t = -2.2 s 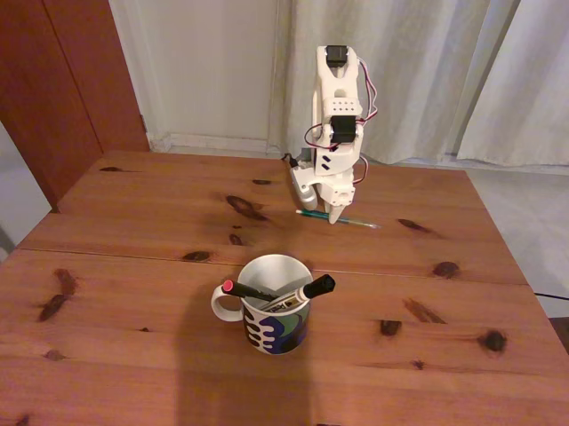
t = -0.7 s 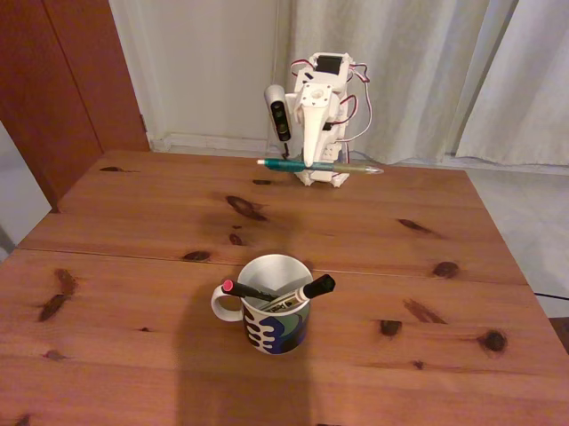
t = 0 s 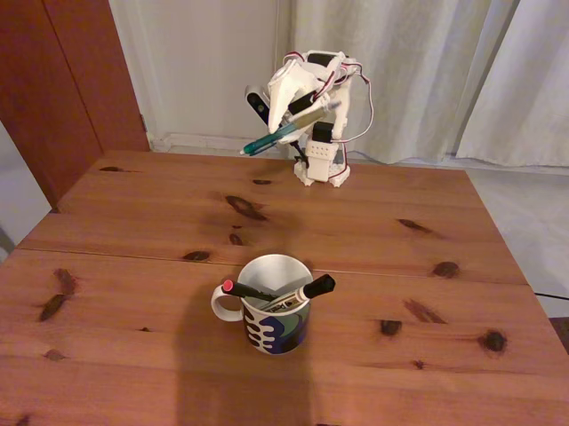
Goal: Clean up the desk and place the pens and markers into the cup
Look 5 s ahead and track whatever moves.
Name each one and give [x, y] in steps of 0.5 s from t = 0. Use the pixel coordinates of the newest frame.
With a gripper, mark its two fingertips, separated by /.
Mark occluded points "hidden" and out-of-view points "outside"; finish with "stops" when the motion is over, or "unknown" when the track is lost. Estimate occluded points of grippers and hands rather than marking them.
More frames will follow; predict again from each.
teal and clear pen: [289, 129] [280, 171] [271, 198] [261, 173] [265, 186] [272, 213] [265, 237] [262, 249] [260, 235] [273, 235] [280, 240]
gripper: [274, 138]/[275, 141] [256, 178]/[258, 181] [257, 207]/[259, 210] [250, 181]/[253, 185] [255, 198]/[259, 200] [263, 223]/[267, 225] [257, 246]/[261, 247] [258, 260]/[261, 261] [251, 236]/[255, 238] [254, 242]/[258, 244] [274, 251]/[278, 252]

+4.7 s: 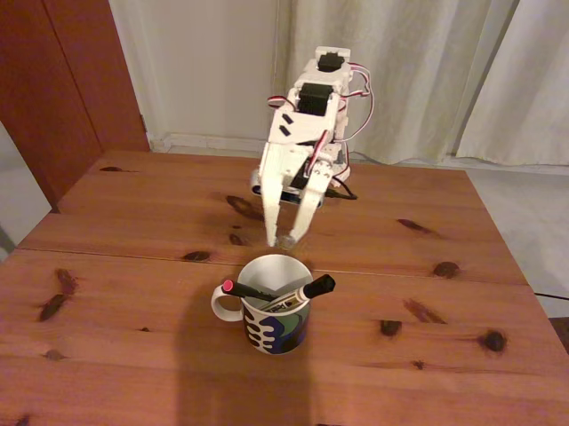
teal and clear pen: [283, 241] [278, 239] [265, 253] [253, 266] [258, 276] [261, 285] [263, 297] [264, 306] stops
gripper: [272, 249]/[275, 250] [271, 248]/[274, 249] [252, 253]/[256, 255] [246, 271]/[250, 273] [251, 284]/[254, 285] [250, 286]/[265, 291] [257, 256]/[273, 264] [333, 210]/[335, 218] [329, 214]/[318, 218] [326, 211]/[312, 213] [329, 223]/[317, 222]

